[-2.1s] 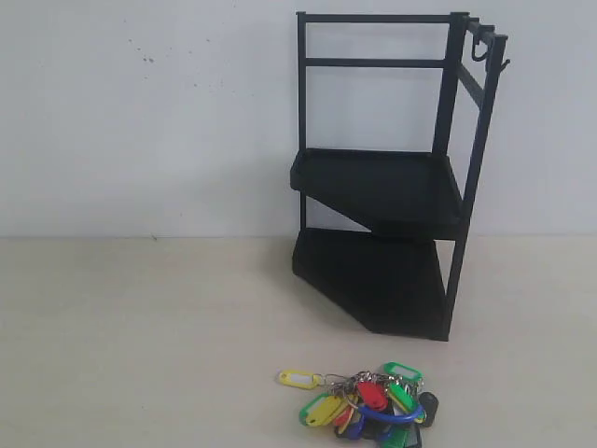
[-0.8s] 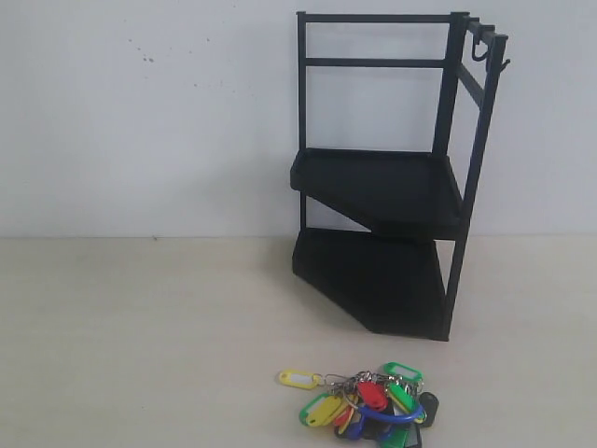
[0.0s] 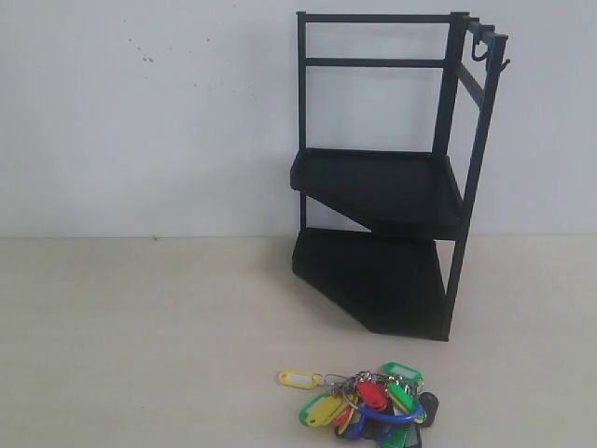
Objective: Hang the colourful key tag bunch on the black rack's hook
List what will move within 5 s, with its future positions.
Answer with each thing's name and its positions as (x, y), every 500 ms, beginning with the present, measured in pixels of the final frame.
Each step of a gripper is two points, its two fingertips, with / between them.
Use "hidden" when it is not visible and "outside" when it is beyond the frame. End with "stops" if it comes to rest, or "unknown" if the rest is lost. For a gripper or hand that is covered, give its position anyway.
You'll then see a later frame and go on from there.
colourful key tag bunch: (368, 405) (368, 405) (368, 405) (368, 405) (368, 405) (368, 406) (375, 402) (377, 359) (388, 209) (542, 204) (523, 199)
robot's right gripper: outside outside (574, 301)/(575, 300) (402, 394)/(415, 356) (378, 443)/(384, 402) (367, 441)/(374, 401) (373, 429)/(382, 392) (362, 378)/(366, 375) (438, 83)/(443, 83) outside (556, 112)/(562, 112)

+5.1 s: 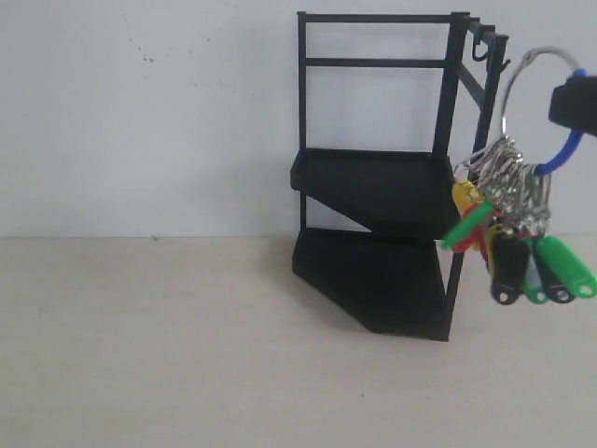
colourful key tag bunch: (519, 198) (491, 213) (497, 200) (549, 147) (530, 127) (513, 143) (474, 155) stops
robot's right gripper: (560, 104)/(566, 104) (505, 134)/(510, 134) (595, 130)/outside (564, 84)/(569, 84) (510, 71)/(514, 69) (508, 85)/(512, 84) (514, 87)/(536, 79) outside outside outside outside

